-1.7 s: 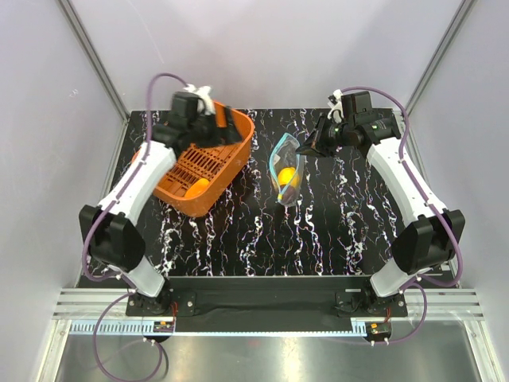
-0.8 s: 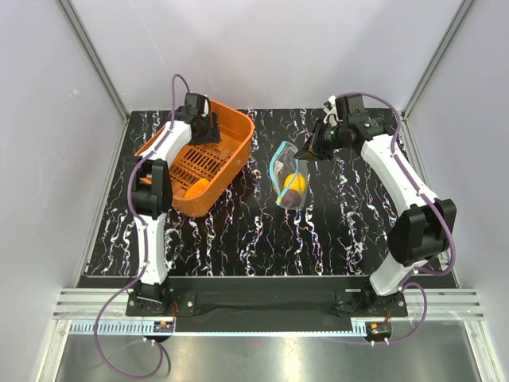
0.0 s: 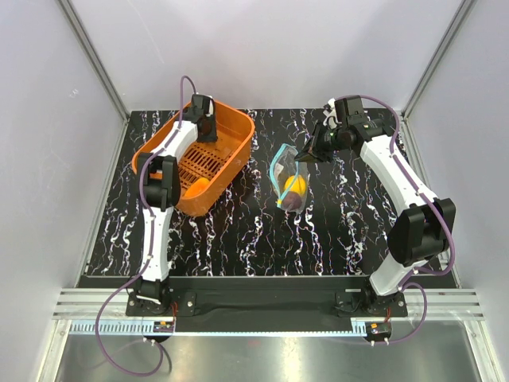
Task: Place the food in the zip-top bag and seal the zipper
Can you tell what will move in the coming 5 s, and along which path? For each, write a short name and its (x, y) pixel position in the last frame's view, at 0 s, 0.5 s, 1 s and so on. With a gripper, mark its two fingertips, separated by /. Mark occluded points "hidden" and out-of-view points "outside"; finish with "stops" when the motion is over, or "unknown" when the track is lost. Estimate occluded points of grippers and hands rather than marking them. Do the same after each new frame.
orange plastic basket: (196, 158) (196, 158) (196, 158) (196, 158) (196, 158) (196, 158) (196, 158) (195, 153) (199, 145) (217, 143) (199, 152)
orange-yellow mango: (196, 189) (196, 189) (196, 189) (196, 189) (196, 189) (196, 189) (196, 189) (197, 187) (201, 182) (202, 186) (179, 186)
robot's left gripper: (209, 141)/(214, 140) (211, 142)/(215, 142) (223, 125)/(228, 124) (265, 156)/(270, 156) (281, 157)/(291, 157) (254, 152)/(278, 154) (207, 157)/(232, 164) (217, 178)/(226, 180) (227, 143)/(228, 143) (238, 138)/(239, 137) (215, 134)/(217, 134)

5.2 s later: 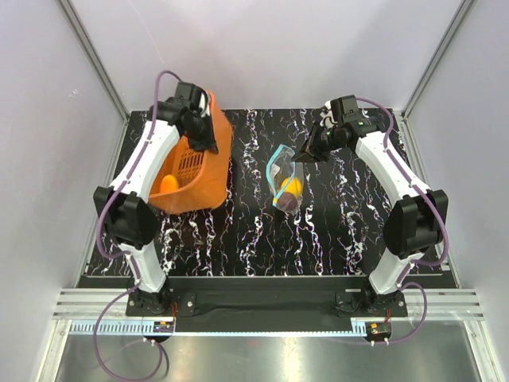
orange plastic basket: (192, 157) (191, 168) stops
orange-yellow mango: (169, 186) (166, 197) (168, 197) (169, 197) (171, 197) (173, 197) (178, 189) (209, 158) (260, 146) (277, 153) (280, 164)
robot's left gripper: (216, 151)/(217, 150) (221, 178)/(242, 180) (200, 157)/(228, 157) (163, 189)/(191, 181) (160, 199)/(186, 195) (165, 201)/(182, 199) (170, 186)/(188, 183) (198, 146)/(217, 144) (264, 135)/(277, 129) (282, 145)/(295, 140) (279, 155)/(293, 151)

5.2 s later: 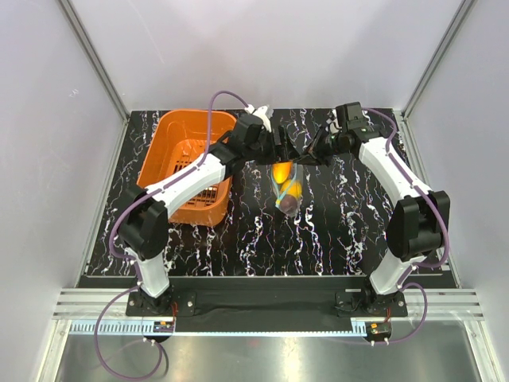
clear zip-top bag with blue zipper: (286, 181) (286, 185) (286, 178) (286, 177) (290, 177) (281, 182) (285, 192) (287, 196) (284, 191) (285, 190) (288, 193)
round yellow fruit: (291, 189) (292, 192) (293, 185) (292, 185) (291, 186) (276, 185) (279, 192) (282, 199) (282, 195) (283, 194) (287, 194)
dark purple fruit: (288, 204) (285, 205) (285, 198) (283, 198) (282, 197) (261, 192) (265, 198) (266, 203) (263, 197) (263, 193) (267, 193)
orange-yellow mango: (282, 169) (283, 180) (283, 174) (283, 174) (289, 173) (285, 182) (289, 198) (292, 204) stops
robot's left gripper: (278, 159)/(299, 156) (269, 160)/(292, 158) (252, 165)/(269, 163) (260, 177)/(273, 176) (273, 174)/(273, 174) (279, 169)/(279, 169) (283, 177)/(283, 177) (282, 178)/(282, 178) (270, 173)/(282, 178) (247, 161)/(265, 170) (252, 156)/(263, 172)
robot's right gripper: (295, 161)/(295, 161) (294, 162)/(294, 162) (293, 157)/(293, 157) (293, 157)/(293, 157) (306, 160)/(306, 160) (307, 157)/(323, 169) (300, 160)/(318, 167) (294, 186)/(305, 180) (301, 175)/(301, 175) (303, 177)/(303, 177) (308, 181)/(308, 181)

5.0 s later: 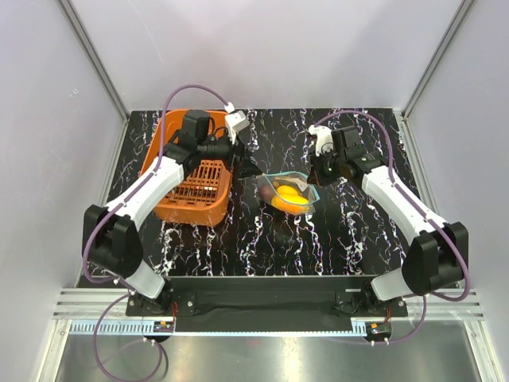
clear zip-top bag with blue zipper: (288, 193) (297, 198) (305, 201) (307, 200) (309, 198) (312, 198) (310, 211) (303, 217) (297, 215) (290, 211) (289, 212)
round yellow fruit: (287, 194) (298, 197) (307, 198) (309, 198) (308, 195) (306, 194) (303, 206) (302, 213) (299, 213) (289, 210) (284, 211)
dark purple fruit: (267, 193) (279, 196) (288, 197) (291, 197) (291, 194) (291, 192) (287, 210) (281, 218) (275, 216) (267, 211) (264, 211)
orange-yellow mango: (290, 204) (300, 207) (307, 210) (309, 209) (309, 208) (309, 207) (309, 218) (308, 222) (303, 220) (293, 217) (291, 218)
small brown food piece: (276, 185) (287, 187) (294, 189) (297, 188) hidden hidden hidden hidden hidden hidden hidden
robot's left gripper: (252, 154)/(262, 171) (256, 159)/(262, 176) (277, 170)/(279, 190) (281, 177)/(282, 194) (287, 183)/(287, 183) (291, 181)/(291, 181) (285, 208)/(285, 208) (281, 212)/(281, 212) (281, 211)/(281, 211) (271, 202)/(271, 202) (268, 194)/(273, 200)
robot's right gripper: (309, 181)/(309, 181) (321, 187)/(321, 187) (324, 188)/(324, 188) (324, 187)/(324, 187) (319, 178)/(325, 178) (288, 170)/(296, 168) (287, 190)/(297, 185) (276, 206)/(282, 199) (277, 204)/(279, 202) (276, 197)/(276, 197) (274, 198)/(274, 198)

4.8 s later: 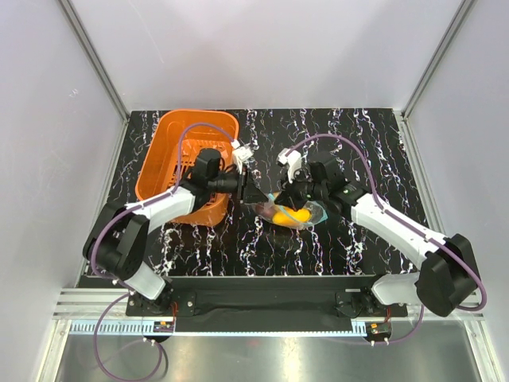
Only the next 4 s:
clear zip-top bag with blue zipper: (289, 212) (288, 212) (287, 211) (277, 209) (274, 204) (270, 197) (264, 213) (260, 230) (260, 231)
round yellow fruit: (286, 211) (279, 211) (278, 211) (273, 214) (271, 209) (267, 200) (261, 205) (258, 213) (258, 214)
dark purple fruit: (266, 210) (262, 212) (261, 211) (255, 206) (252, 200) (248, 193) (242, 207) (238, 222) (238, 223)
orange-yellow mango: (292, 216) (290, 220) (290, 220) (281, 220) (276, 214) (273, 205) (271, 216) (269, 231) (269, 232)
robot's left gripper: (266, 196)/(269, 199) (270, 195)/(272, 198) (266, 193)/(266, 193) (253, 181)/(253, 181) (248, 172)/(248, 172) (246, 165)/(246, 165) (247, 176)/(260, 187) (198, 175)/(219, 179) (172, 210)/(195, 208)
robot's right gripper: (276, 200)/(276, 200) (273, 195)/(273, 195) (273, 195)/(273, 195) (285, 200)/(285, 200) (301, 212)/(301, 212) (302, 216)/(320, 211) (311, 195)/(338, 195) (334, 183)/(361, 190) (373, 200)/(395, 208)

